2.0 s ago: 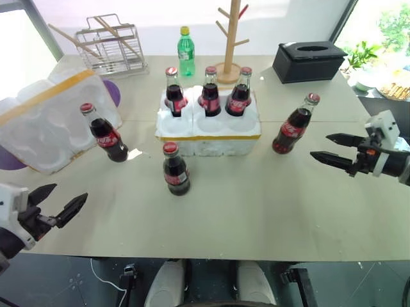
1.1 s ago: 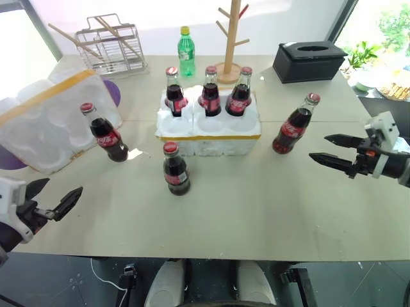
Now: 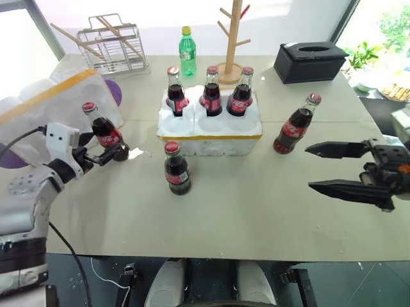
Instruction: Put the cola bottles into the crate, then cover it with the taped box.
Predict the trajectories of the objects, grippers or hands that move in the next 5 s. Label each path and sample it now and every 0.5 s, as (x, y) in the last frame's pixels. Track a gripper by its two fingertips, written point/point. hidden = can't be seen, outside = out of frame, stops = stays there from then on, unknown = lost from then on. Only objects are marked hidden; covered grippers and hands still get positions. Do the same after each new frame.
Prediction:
glass cola bottle: (106, 134) (106, 134) (106, 137) (123, 85) (168, 100) (174, 113) (171, 114) (169, 114) (167, 114) (167, 114) (163, 114)
glass cola bottle: (176, 169) (176, 169) (176, 169) (176, 169) (176, 169) (175, 169) (174, 169) (173, 168) (168, 168) (177, 156) (198, 100)
glass cola bottle: (294, 126) (294, 126) (294, 126) (294, 126) (294, 126) (294, 126) (291, 124) (290, 123) (288, 123) (288, 123) (285, 121)
white foam box with yellow tape: (53, 120) (53, 120) (53, 120) (53, 120) (53, 120) (52, 120) (50, 120) (48, 120) (45, 120) (45, 120) (42, 122)
left gripper: (98, 132)/(121, 144) (106, 126)/(128, 136) (111, 131)/(129, 141) (138, 89)/(153, 97) (179, 101)/(189, 112) (174, 107)/(190, 123) (148, 133)/(160, 157) (127, 155)/(136, 187) (127, 147)/(137, 180) (129, 142)/(141, 173) (140, 134)/(153, 164)
right gripper: (304, 150)/(307, 184) (295, 141)/(298, 175) (291, 141)/(293, 173) (288, 137)/(285, 169) (283, 138)/(274, 167) (272, 134)/(262, 162) (227, 151)/(220, 179) (187, 162)/(184, 189) (171, 159)/(163, 183) (172, 152)/(162, 170) (190, 101)/(179, 113)

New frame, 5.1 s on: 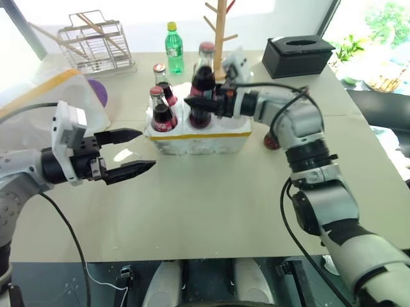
glass cola bottle: (202, 87) (198, 111) (205, 113) (202, 113) (202, 113) (201, 113) (202, 113) (204, 113) (201, 113) stops
glass cola bottle: (284, 120) (280, 120) (288, 122) (284, 122) (285, 121) (290, 107) (262, 96) (238, 109) (233, 112) stops
left gripper: (143, 132)/(156, 162) (148, 132)/(161, 161) (178, 128)/(188, 157) (188, 133)/(197, 165) (190, 137)/(200, 168) (184, 131)/(195, 161) (173, 125)/(185, 153) (152, 129)/(167, 158) (58, 148)/(79, 177) outside outside
right gripper: (194, 88)/(184, 100) (191, 104)/(179, 121) (254, 129)/(236, 146) (300, 130)/(277, 137) (298, 119)/(277, 123) (288, 100)/(272, 106) (256, 93)/(243, 101) (242, 102)/(224, 115) (255, 98)/(243, 124) (256, 99)/(252, 130) (250, 103)/(246, 131)

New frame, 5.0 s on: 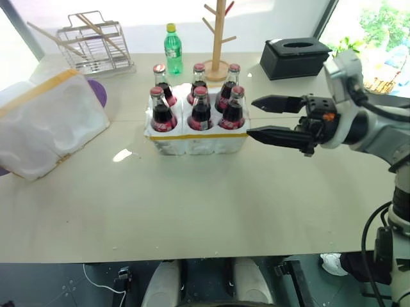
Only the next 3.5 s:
white foam box with yellow tape: (41, 123) (44, 117) (45, 114) (56, 58) (117, 8) (189, 48) (204, 87) (205, 91)
left gripper: outside (9, 153)/(19, 166) (13, 148)/(17, 155) (8, 73)/(12, 80) (40, 11)/(45, 17) (111, 44)/(114, 50) (141, 83)/(144, 97) (121, 105)/(135, 128)
right gripper: (250, 103)/(246, 131) (255, 106)/(249, 136) (253, 109)/(246, 139) (256, 110)/(248, 142) (269, 113)/(260, 143) (287, 113)/(275, 140) (293, 114)/(280, 140) (296, 119)/(283, 143)

